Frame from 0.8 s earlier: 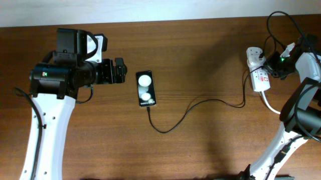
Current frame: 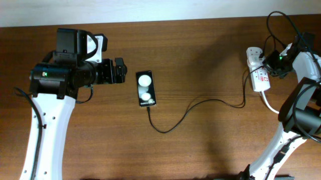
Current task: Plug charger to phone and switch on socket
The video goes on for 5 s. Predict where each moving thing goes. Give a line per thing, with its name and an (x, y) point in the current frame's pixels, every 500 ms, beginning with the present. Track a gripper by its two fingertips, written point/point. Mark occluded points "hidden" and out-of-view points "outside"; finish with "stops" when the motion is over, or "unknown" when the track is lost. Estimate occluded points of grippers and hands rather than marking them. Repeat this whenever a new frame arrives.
robot's left gripper: (99, 72)/(125, 69) (99, 72)/(125, 69) (99, 72)/(125, 69) (99, 72)/(125, 69) (99, 72)/(125, 70) (99, 72)/(125, 70) (98, 72)/(125, 70) (74, 78)/(104, 74) (88, 111)/(115, 115) stops
robot's right gripper: (262, 67)/(262, 67) (293, 68)/(293, 68) (268, 88)/(289, 95) (266, 95)/(298, 101) (232, 105)/(262, 99) (221, 112)/(248, 106) stops

